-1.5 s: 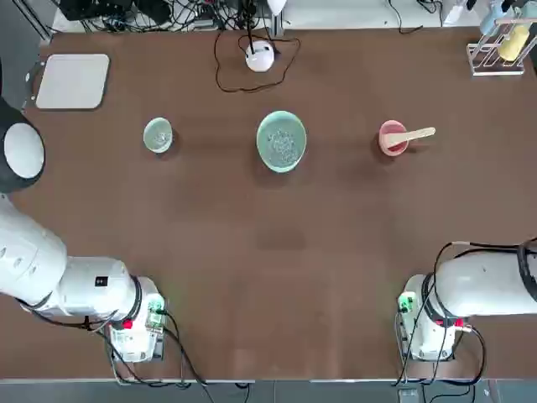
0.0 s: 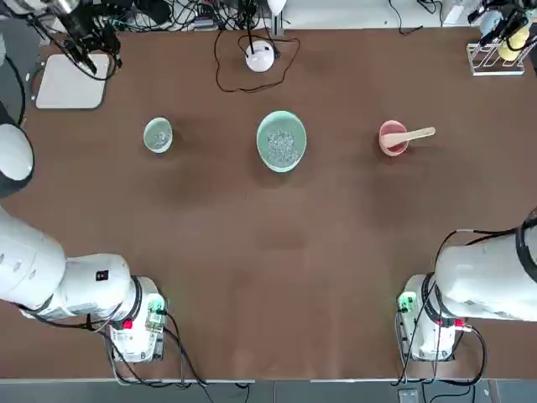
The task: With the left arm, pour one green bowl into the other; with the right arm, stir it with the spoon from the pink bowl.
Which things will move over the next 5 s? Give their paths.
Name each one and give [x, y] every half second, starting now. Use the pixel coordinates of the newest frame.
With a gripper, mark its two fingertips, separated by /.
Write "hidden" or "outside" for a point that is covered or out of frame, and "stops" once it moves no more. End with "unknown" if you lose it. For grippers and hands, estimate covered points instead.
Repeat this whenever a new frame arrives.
small green bowl: [158, 135] [158, 135] [158, 135] [158, 135] [157, 129] [157, 124] [161, 114] [184, 90] [206, 87] [226, 100] [238, 110]
left gripper: [95, 72]/[119, 65] [108, 94]/[130, 88] [121, 116]/[140, 110] [134, 138]/[151, 132] [137, 131]/[150, 126] [140, 125]/[149, 120] [146, 116]/[153, 111] [168, 93]/[175, 89] [190, 92]/[198, 88] [211, 104]/[218, 101] [223, 113]/[231, 111]
right gripper: [470, 18]/[482, 44] [464, 43]/[472, 66] [458, 68]/[462, 88] [452, 93]/[452, 111] [447, 104]/[448, 119] [442, 114]/[443, 127] [437, 124]/[439, 134] [432, 128]/[433, 138] [428, 130]/[429, 139] stops

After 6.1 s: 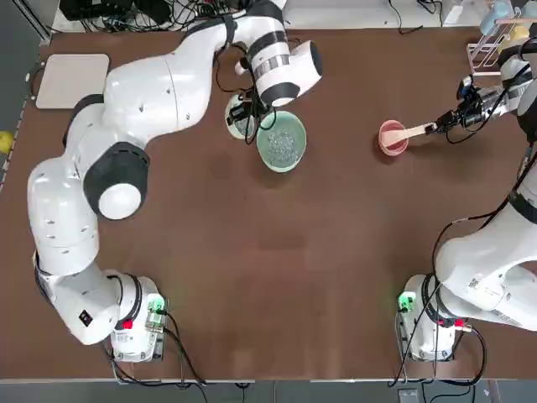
small green bowl: [242, 118] [247, 108] [256, 106] hidden hidden [259, 110] [258, 102] [256, 105] [254, 102] [250, 97] [245, 92]
wooden spoon: [409, 133] [411, 129] [422, 111] [428, 100] [428, 92] [426, 80] [424, 65] [409, 63] [396, 65] [386, 71] [377, 78]
left gripper: [229, 121]/[236, 118] [236, 121]/[241, 117] [245, 123]/[250, 118] [256, 131]/[260, 127] [257, 133]/[262, 128] [255, 128]/[260, 124] [252, 122]/[258, 118] [250, 125]/[256, 121] [248, 122]/[254, 119] [242, 116]/[249, 112] [237, 109]/[243, 106]
right gripper: [425, 128]/[426, 133] [428, 121]/[430, 128] [441, 102]/[443, 108] [449, 88]/[452, 94] [449, 79]/[452, 84] [447, 64]/[450, 70] [444, 45]/[448, 50] [427, 39]/[431, 44] [409, 41]/[413, 45] [398, 47]/[402, 51] [388, 54]/[393, 58]

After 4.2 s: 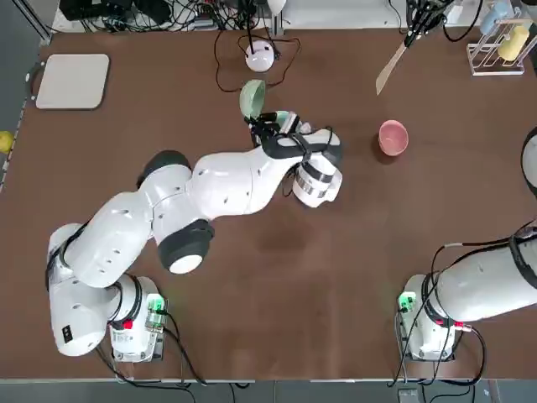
small green bowl: [253, 99] [248, 95] [243, 91] [224, 87] [203, 83] [182, 78] [162, 71] [158, 91] [160, 109] [162, 121] [163, 124]
wooden spoon: [392, 66] [382, 74] [373, 81] [347, 91] [317, 103] [299, 113] [289, 122] [292, 129] [294, 133] [291, 140] [280, 142]
left gripper: [246, 119]/[253, 116] [240, 113]/[247, 110] [234, 107]/[241, 104] [214, 101]/[221, 97] [190, 95]/[197, 91] [168, 88]/[176, 84] [148, 80]/[155, 76] [146, 101]/[152, 96] [149, 119]/[155, 114] [151, 130]/[157, 126] [150, 139]/[161, 129]
right gripper: [404, 43]/[408, 46] [394, 50]/[398, 53] [384, 57]/[389, 61] [357, 70]/[362, 73] [325, 84]/[331, 87] [307, 96]/[312, 98] [297, 106]/[301, 108] [297, 114]/[301, 115] [297, 120]/[301, 122] [294, 128]/[298, 129] [281, 133]/[286, 134]

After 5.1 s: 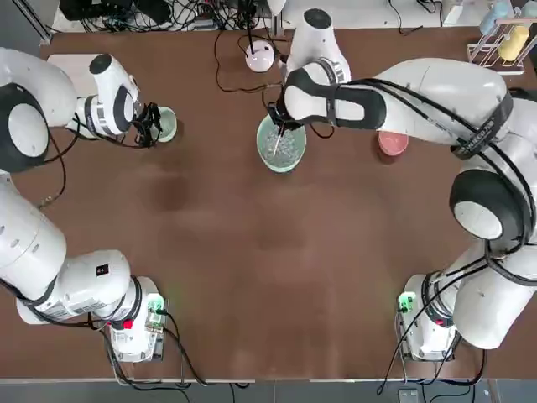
wooden spoon: [278, 142] [286, 123] [287, 130] [281, 136] [280, 134] [284, 127] [292, 118] [315, 102] [337, 85] [360, 80] [384, 91]
left gripper: [149, 141]/[162, 129] [143, 124]/[158, 103] [134, 102]/[150, 80] [121, 80]/[140, 57] [108, 61]/[129, 40] [98, 43]/[119, 26] [89, 29]/[111, 15] outside outside outside outside
right gripper: [279, 134]/[283, 135] [287, 113]/[291, 114] [287, 121]/[291, 122] [280, 127]/[285, 128] [279, 124]/[284, 125] [285, 115]/[289, 116] [295, 104]/[299, 105] [320, 84]/[324, 86] [345, 65]/[350, 67] [370, 57]/[375, 60] [396, 68]/[401, 72]

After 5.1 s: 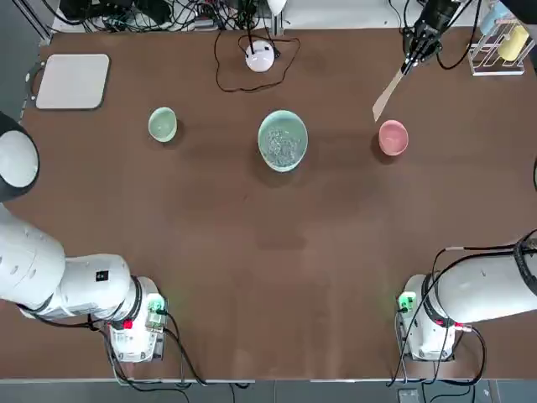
wooden spoon: [388, 93] [406, 97] [417, 104] [419, 112] [414, 119] [410, 122] [407, 125] [407, 129] [408, 131] stops
right gripper: [401, 71]/[406, 74] [421, 77]/[425, 81] [434, 87]/[438, 92] [438, 98]/[442, 103] [434, 107]/[437, 112] [429, 111]/[431, 118] [426, 116]/[428, 122] [425, 119]/[428, 126] stops

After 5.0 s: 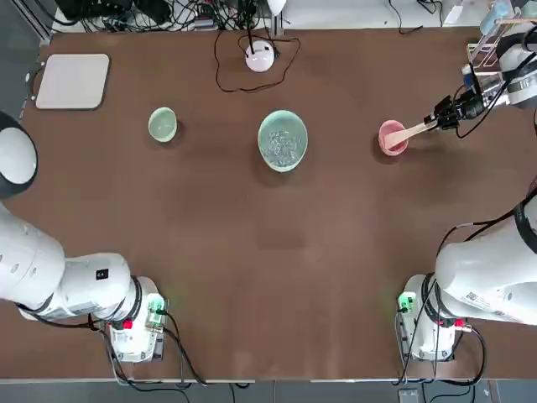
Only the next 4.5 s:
right gripper: [424, 119]/[429, 130] [423, 119]/[429, 130] [424, 117]/[431, 130] [426, 112]/[434, 126] [430, 101]/[440, 116] [437, 80]/[451, 93] [449, 46]/[470, 54] [467, 15]/[496, 17] [467, 20]/[498, 23] [467, 26]/[500, 29]

